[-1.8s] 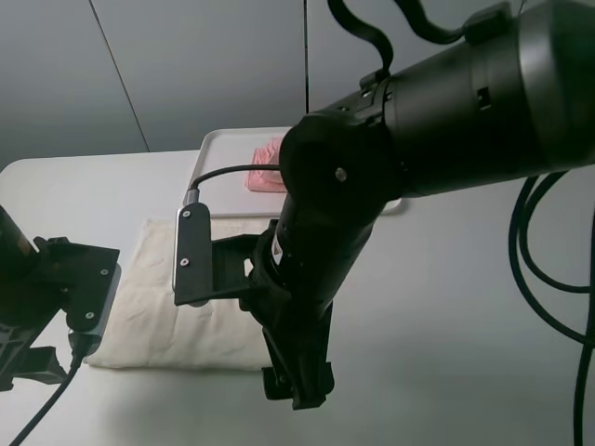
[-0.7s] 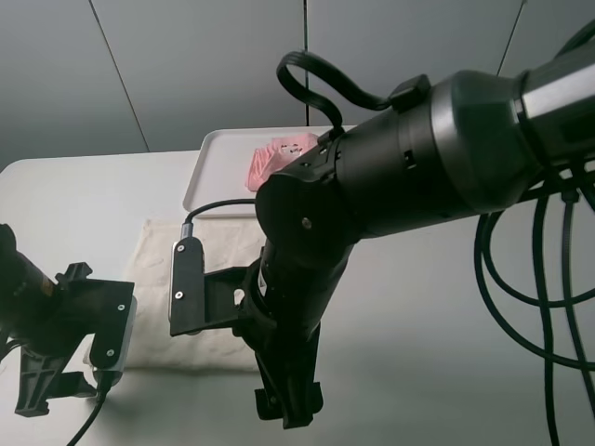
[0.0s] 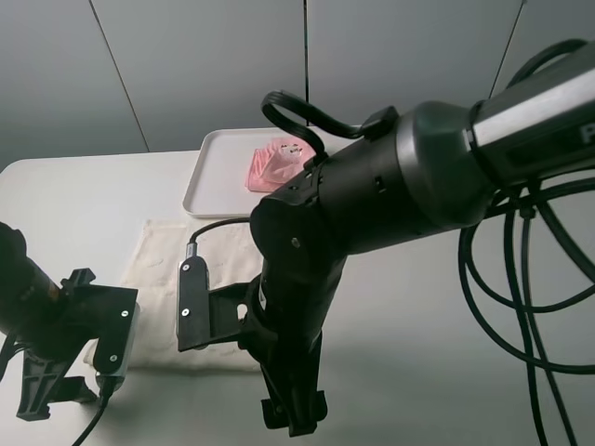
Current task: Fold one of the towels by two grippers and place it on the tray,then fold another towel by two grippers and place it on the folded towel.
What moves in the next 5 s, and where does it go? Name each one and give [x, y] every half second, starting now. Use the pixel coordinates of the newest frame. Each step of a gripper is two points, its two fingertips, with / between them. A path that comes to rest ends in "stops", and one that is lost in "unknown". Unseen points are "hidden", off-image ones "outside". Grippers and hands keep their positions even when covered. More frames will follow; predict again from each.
cream towel: [216, 295] [216, 295] [216, 295] [216, 295] [216, 297] [216, 300] [219, 300] [224, 291] [229, 272] [233, 264] [239, 248]
left gripper: [97, 400]/[112, 336] [97, 400]/[112, 336] [97, 400]/[112, 336] [97, 400]/[112, 336] [97, 400]/[112, 336] [102, 383]/[109, 350] [110, 355]/[111, 347] [117, 323]/[117, 317] [131, 284]/[129, 278] [150, 262]/[148, 257] [163, 242]/[160, 237]
right gripper: [295, 398]/[295, 334] [298, 402]/[296, 339] [295, 400]/[294, 339] [289, 400]/[290, 338] [288, 377]/[288, 353] [287, 366]/[287, 361] [285, 366]/[286, 361] [287, 351]/[288, 345] [302, 308]/[305, 304] [307, 270]/[311, 266] [310, 237]/[315, 233]

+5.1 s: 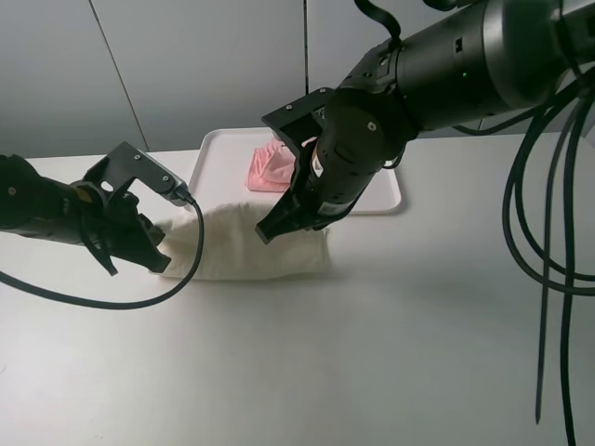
left gripper: [165, 237]/[163, 231] [155, 220]/[152, 215] [153, 216]/[133, 219] [159, 216]/[119, 214] [157, 234]/[113, 234] [164, 240]/[121, 239] [169, 241]/[126, 238] [172, 242]/[130, 238] [169, 249]/[127, 244] stops
right gripper: [311, 230]/[316, 226] [304, 226]/[311, 223] [292, 235]/[333, 216] [289, 233]/[351, 207] [281, 242]/[343, 215] [277, 254]/[338, 227] [279, 257]/[338, 229] [282, 259]/[339, 230] [282, 259]/[339, 230] [289, 244]/[350, 225] [292, 242]/[354, 236]

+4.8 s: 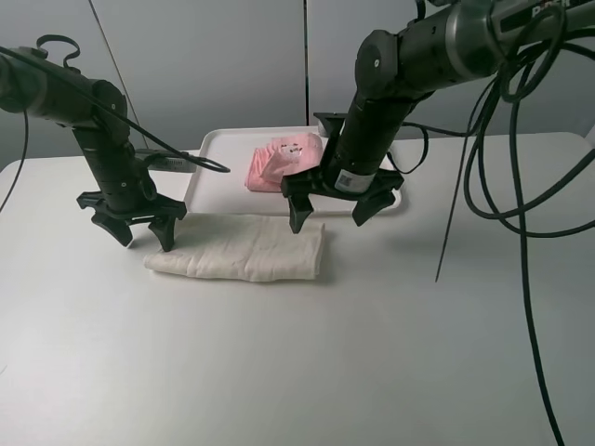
cream towel: [238, 246] [238, 246] [238, 246] [238, 247] [237, 247] [230, 246] [215, 243] [204, 243] [198, 247] stops
left gripper: [167, 251]/[126, 246] [167, 251]/[126, 246] [167, 251]/[126, 246] [167, 251]/[126, 246] [167, 251]/[126, 246] [167, 251]/[126, 246] [167, 251]/[126, 246] [167, 251]/[126, 246] [167, 251]/[126, 246] [167, 251]/[126, 246] [171, 211]/[129, 206]
right gripper: [296, 233]/[358, 226] [283, 262]/[345, 258] [280, 260]/[333, 256] [287, 259]/[322, 255] [295, 257]/[312, 254] [284, 246]/[290, 245] [249, 223]/[255, 224] [219, 217]/[224, 220] [195, 232]/[200, 236] [188, 236]/[193, 240] [190, 236]/[195, 241]

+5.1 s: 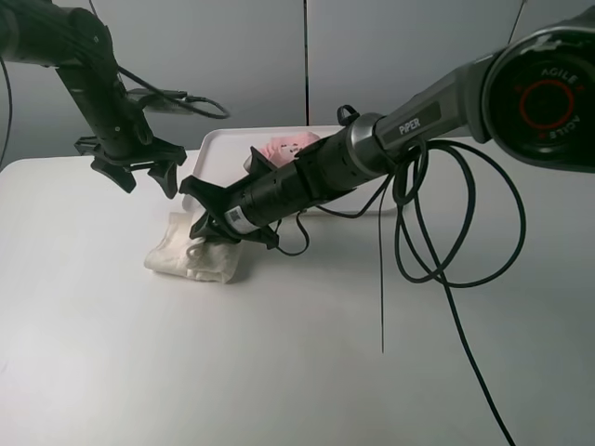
cream towel: [195, 247] [194, 245] [195, 243] [196, 242] [195, 242] [191, 242] [188, 242] [192, 220] [238, 142] [251, 88] [249, 75]
left gripper: [172, 198]/[129, 192] [170, 180]/[128, 177] [168, 177]/[127, 175] [169, 182]/[127, 180] [172, 189]/[130, 189] [173, 189]/[132, 190] [174, 190]/[134, 190] [176, 176]/[138, 177] [172, 150]/[132, 150] stops
right gripper: [191, 236]/[195, 241] [154, 218]/[182, 235] [183, 214]/[221, 230] [210, 220]/[253, 235] [210, 233]/[245, 248] [211, 237]/[231, 247] [212, 241]/[217, 245] [210, 208]/[214, 212] [250, 128]/[253, 132] [263, 76]/[266, 81] [259, 62]/[262, 67]

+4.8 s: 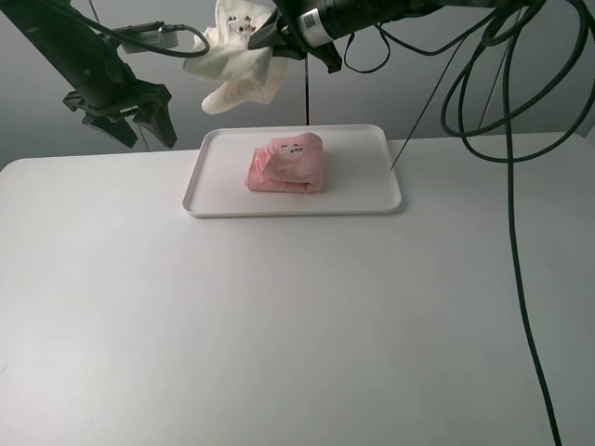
cream towel: [238, 56] [272, 114] [280, 151] [284, 149] stops
left gripper: [172, 148]/[131, 148] [172, 148]/[131, 148] [171, 150]/[130, 150] [166, 152]/[126, 150] [140, 125]/[97, 121] outside outside outside outside outside outside
right gripper: [248, 44]/[251, 48] [282, 101]/[285, 106] [297, 147]/[300, 151] [293, 110]/[338, 121] [353, 51]/[414, 46] outside outside outside outside outside outside

